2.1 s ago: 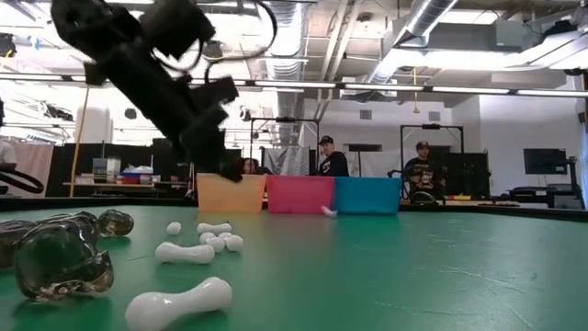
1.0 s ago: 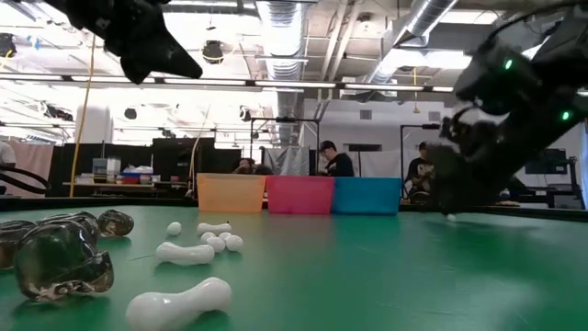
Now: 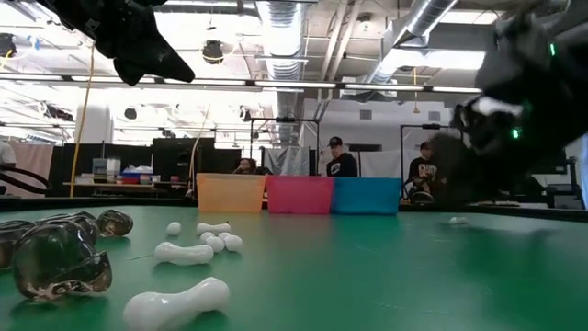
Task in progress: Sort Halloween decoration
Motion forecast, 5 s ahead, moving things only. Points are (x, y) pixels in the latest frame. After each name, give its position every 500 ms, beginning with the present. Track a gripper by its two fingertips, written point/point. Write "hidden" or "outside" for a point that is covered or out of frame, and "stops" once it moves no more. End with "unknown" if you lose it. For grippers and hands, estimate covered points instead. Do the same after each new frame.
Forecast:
robot's left gripper: (191, 79)/(191, 79) (187, 87)/(187, 87) (187, 89)/(187, 89) (188, 89)/(188, 89) (187, 90)/(187, 90) (185, 93)/(185, 93) (184, 94)/(184, 94) (180, 99)/(180, 99) (178, 99)/(178, 99) (175, 102)/(175, 102) (174, 103)/(174, 103)
robot's right gripper: (438, 209)/(438, 209) (432, 174)/(437, 173) (456, 219)/(458, 209) (461, 252)/(462, 246) (444, 231)/(444, 231) (366, 161)/(366, 161) (357, 145)/(362, 146) (319, 113)/(322, 123) (216, 131)/(221, 140) (202, 228)/(207, 226) (222, 258)/(222, 258)

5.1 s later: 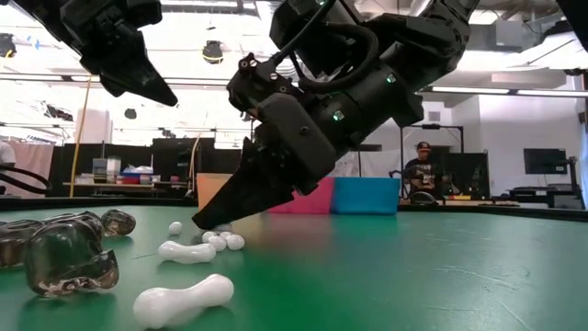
white toy bone: (216, 227) (263, 167) (334, 154) hidden hidden hidden hidden hidden hidden hidden hidden
white toy bone: (175, 228) (175, 228) (175, 228) (175, 228) (175, 228) (175, 228) (172, 229) (128, 240) (115, 243) (114, 244) (121, 243)
robot's left gripper: (174, 103)/(174, 103) (173, 105)/(173, 105) (171, 107)/(171, 107) (170, 107)/(170, 107) (146, 29)/(146, 29) (133, 14)/(133, 14) (132, 16)/(132, 16) (132, 21)/(132, 21) stops
robot's right gripper: (219, 254)/(219, 253) (250, 162)/(250, 162) (326, 141)/(326, 141) (346, 157)/(351, 156) (252, 106)/(255, 114) (159, 178)/(180, 179) (175, 207)/(198, 206) (177, 226)/(201, 223) (177, 153)/(205, 163) (210, 238)/(234, 233) (260, 271)/(277, 259)

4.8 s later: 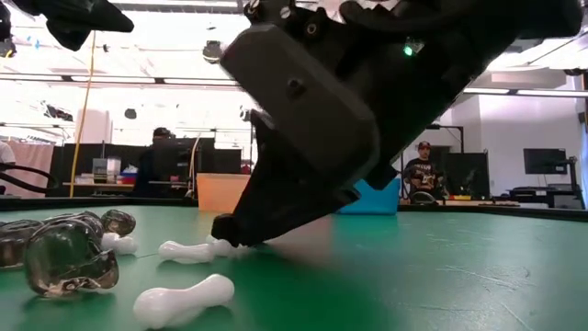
white toy bone: (219, 245) hidden hidden (299, 219) (336, 219) (334, 217) (332, 217) (332, 217) (332, 217) hidden hidden
white toy bone: (239, 246) hidden hidden (514, 320) (498, 317) (501, 319) (503, 320) (498, 320) stops
robot's left gripper: (133, 23)/(133, 23) (133, 23)/(133, 23) (131, 30)/(131, 30) (130, 32)/(130, 32) (130, 34)/(130, 34) (128, 36)/(128, 36) (128, 36)/(128, 36) (128, 36)/(128, 36) (127, 38)/(127, 38) stops
robot's right gripper: (244, 264)/(266, 253) (262, 266)/(272, 258) (258, 239)/(258, 239) (292, 177)/(292, 176) (318, 175)/(326, 176) (339, 247)/(353, 245) (347, 247)/(348, 247) (341, 170)/(341, 170) (314, 211)/(335, 209) (333, 239)/(334, 239) (322, 162)/(323, 162)

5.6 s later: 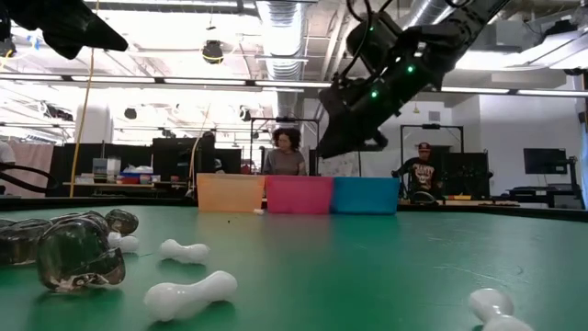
white toy bone: (258, 211) (240, 211) (239, 212) (290, 216) (337, 220) (355, 221) (356, 222) (352, 221) (342, 218) (312, 213) (308, 212)
white toy bone: (502, 320) (497, 318) (501, 319) (508, 322) (512, 327) (517, 328) (518, 328) (501, 326) (501, 326) (520, 329) (513, 328)
robot's left gripper: (127, 42)/(127, 42) (128, 44)/(128, 44) (124, 50)/(124, 50) (121, 55)/(121, 55) (116, 57)/(116, 57) (118, 56)/(118, 56) (123, 55)/(123, 55) stops
robot's right gripper: (315, 152)/(321, 154) (246, 183)/(258, 185) (231, 213)/(247, 212) (237, 225)/(246, 224) (278, 125)/(281, 126) (363, 188)/(366, 188) (342, 226)/(350, 223) (352, 233)/(358, 230) (355, 232)/(357, 232) (350, 199)/(350, 199) (315, 160)/(327, 164)

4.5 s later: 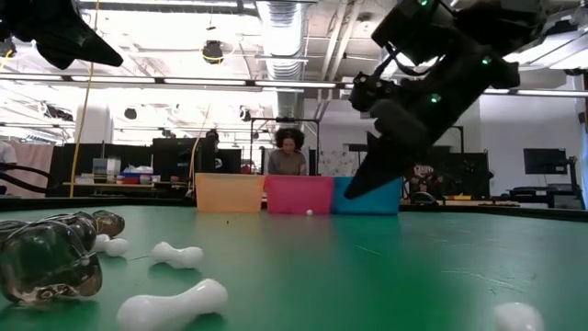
white toy bone: (310, 212) (308, 212) hidden hidden hidden (306, 168) (353, 156) hidden hidden hidden hidden
white toy bone: (522, 329) (512, 328) (509, 327) (509, 327) (508, 327) (514, 328) (514, 328) (512, 328) (517, 328) (516, 328) (500, 326)
robot's left gripper: (121, 57)/(121, 57) (125, 55)/(125, 55) (128, 54)/(128, 54) (125, 56)/(125, 56) (125, 56)/(125, 56) (122, 58)/(122, 58) (123, 58)/(123, 58) (121, 59)/(121, 59) (123, 57)/(123, 57) (129, 62)/(129, 62) (130, 67)/(130, 67)
robot's right gripper: (348, 196)/(349, 196) (315, 158)/(327, 163) (302, 178)/(315, 180) (299, 217)/(314, 216) (312, 223)/(313, 223) (311, 165)/(311, 165) (358, 154)/(361, 154) (336, 144)/(349, 148) (481, 52)/(428, 81) outside/(436, 212) outside

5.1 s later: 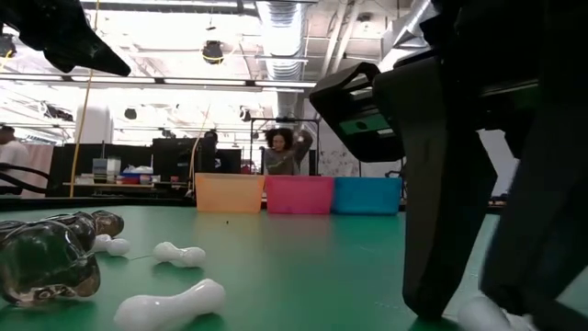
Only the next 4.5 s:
white toy bone: (496, 325) (429, 313) (293, 270) (266, 232) (262, 223) (262, 223) (262, 223) hidden hidden (273, 219)
robot's left gripper: (130, 67)/(130, 67) (129, 68)/(129, 68) (129, 68)/(129, 68) (126, 72)/(126, 72) (123, 75)/(123, 75) (123, 85)/(123, 85) (124, 96)/(124, 96) stops
robot's right gripper: outside (403, 311)/(393, 307) (288, 249)/(287, 249) (270, 212)/(270, 212) (290, 159)/(290, 159) (233, 112)/(237, 114) (248, 128)/(257, 135) (237, 201)/(256, 203) (257, 249)/(265, 247) (260, 235)/(263, 235)

